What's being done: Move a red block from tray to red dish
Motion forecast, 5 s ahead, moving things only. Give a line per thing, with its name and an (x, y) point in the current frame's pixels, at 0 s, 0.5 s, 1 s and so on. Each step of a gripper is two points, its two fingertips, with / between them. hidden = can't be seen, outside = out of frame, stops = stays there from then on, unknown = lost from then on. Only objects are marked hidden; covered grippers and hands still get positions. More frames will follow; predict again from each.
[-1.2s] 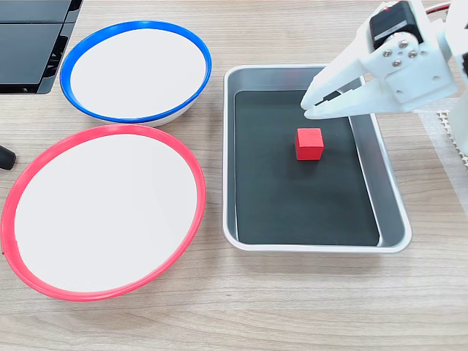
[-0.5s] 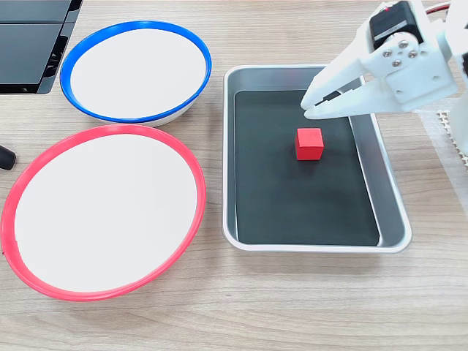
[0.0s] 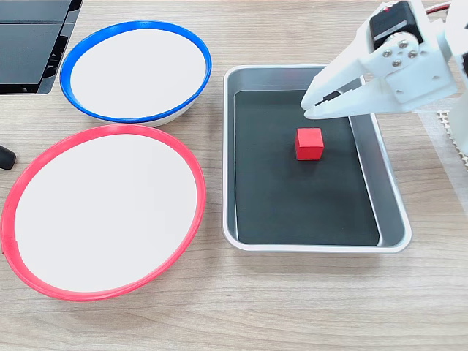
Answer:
red cube block: (309, 144) (309, 144) (309, 144) (309, 144) (309, 144) (297, 149) (235, 175) (173, 201) (124, 222) stops
gripper: (308, 93)/(307, 93) (309, 92)/(308, 92) (337, 75)/(336, 79) (325, 103)/(295, 111) (336, 133)/(299, 133) (322, 151)/(296, 152) (315, 147)/(301, 147) (195, 134)/(177, 130) (83, 193)/(11, 175) outside (274, 61)/(274, 61)

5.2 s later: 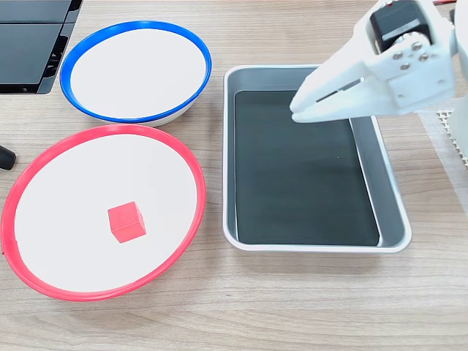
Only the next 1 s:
gripper: (292, 85)/(292, 85) (309, 104)/(309, 104) (309, 104)/(309, 104)

